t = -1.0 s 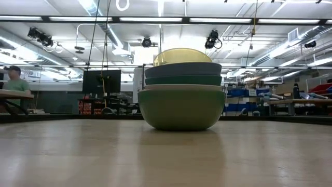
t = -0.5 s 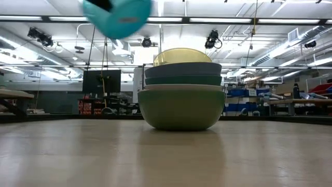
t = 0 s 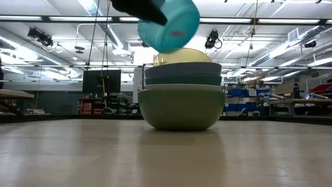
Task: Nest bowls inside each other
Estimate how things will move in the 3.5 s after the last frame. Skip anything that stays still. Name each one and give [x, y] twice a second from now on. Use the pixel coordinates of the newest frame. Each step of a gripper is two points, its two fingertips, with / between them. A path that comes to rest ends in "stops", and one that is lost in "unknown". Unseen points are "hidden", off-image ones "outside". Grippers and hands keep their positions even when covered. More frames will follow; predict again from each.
translucent teal bowl: [169, 23] [176, 42] hidden hidden hidden hidden hidden hidden
robot's left gripper: [162, 19]/[162, 19] [172, 50]/[169, 49] [136, 0]/outside outside outside [67, 3]/outside [76, 20]/[67, 12] [82, 33]/[80, 28]
robot's right gripper: outside outside outside outside outside [277, 51]/[278, 54] [280, 81]/[284, 84] outside

